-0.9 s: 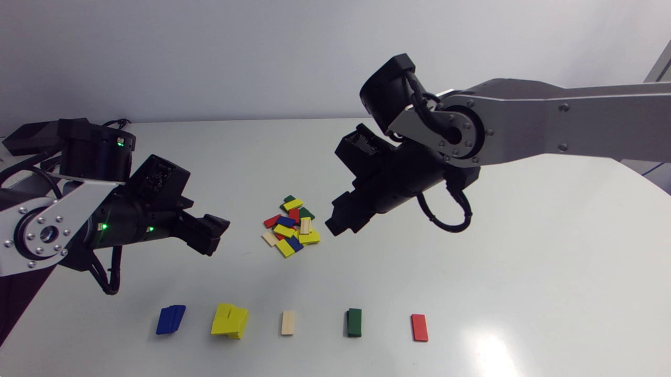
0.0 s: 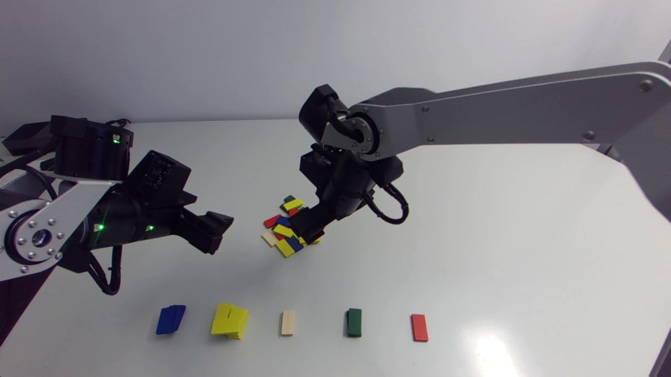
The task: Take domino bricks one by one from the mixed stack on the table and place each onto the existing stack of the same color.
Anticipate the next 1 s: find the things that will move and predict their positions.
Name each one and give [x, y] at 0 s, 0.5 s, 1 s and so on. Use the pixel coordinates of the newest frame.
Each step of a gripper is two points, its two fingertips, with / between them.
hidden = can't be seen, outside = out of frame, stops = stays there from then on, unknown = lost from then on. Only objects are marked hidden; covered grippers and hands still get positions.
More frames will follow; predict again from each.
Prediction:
robot's right gripper: [304, 245]/[338, 221] [293, 234]/[331, 218] [296, 235]/[333, 222]

